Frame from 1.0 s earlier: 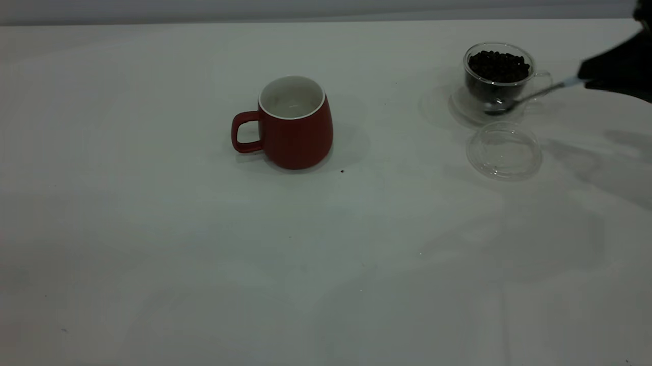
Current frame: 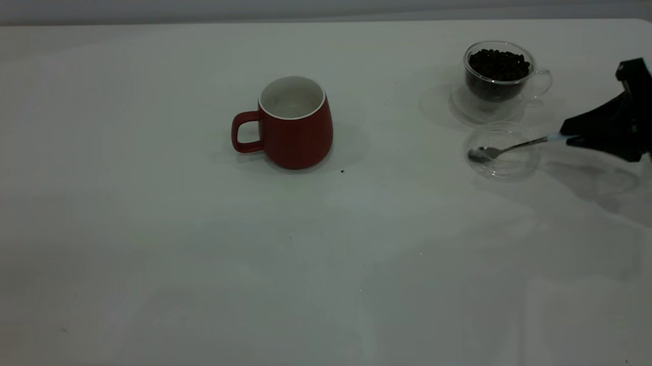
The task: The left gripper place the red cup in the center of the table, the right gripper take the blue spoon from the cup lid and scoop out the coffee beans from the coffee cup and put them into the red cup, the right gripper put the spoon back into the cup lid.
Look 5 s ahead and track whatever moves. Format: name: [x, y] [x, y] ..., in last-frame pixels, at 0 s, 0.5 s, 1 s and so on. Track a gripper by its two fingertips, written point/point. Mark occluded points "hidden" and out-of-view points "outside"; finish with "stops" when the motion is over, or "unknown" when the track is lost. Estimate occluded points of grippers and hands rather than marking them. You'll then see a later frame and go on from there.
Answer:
robot's right gripper: [566, 133]/[569, 139] [559, 138]/[563, 147] [556, 136]/[568, 161] [555, 147]/[574, 176] [572, 124]/[594, 152] [641, 21]/outside outside outside outside outside outside

